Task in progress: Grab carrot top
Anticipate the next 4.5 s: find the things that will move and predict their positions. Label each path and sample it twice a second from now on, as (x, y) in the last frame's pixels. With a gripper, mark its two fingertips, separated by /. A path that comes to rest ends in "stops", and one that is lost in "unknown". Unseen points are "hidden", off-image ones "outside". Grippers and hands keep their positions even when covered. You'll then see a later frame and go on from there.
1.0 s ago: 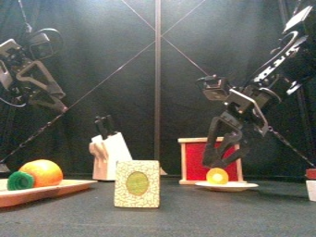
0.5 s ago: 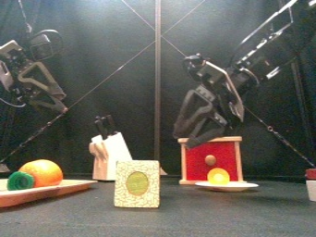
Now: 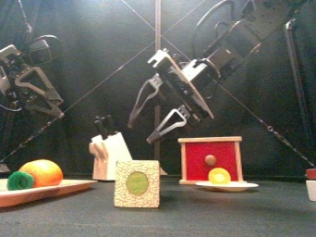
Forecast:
left gripper: (62, 102)/(63, 116) (63, 102)/(63, 116) (67, 95)/(66, 110) (69, 87)/(67, 102) (71, 79)/(68, 92) (61, 83)/(52, 94) (56, 108)/(34, 119) (43, 131)/(11, 145) (40, 155)/(0, 173) (51, 171)/(4, 188)
right gripper: (130, 127)/(149, 142) (104, 109)/(128, 127) (118, 111)/(143, 126) (141, 110)/(164, 124) (172, 107)/(190, 119) (185, 98)/(201, 109) (202, 92)/(215, 103) stops

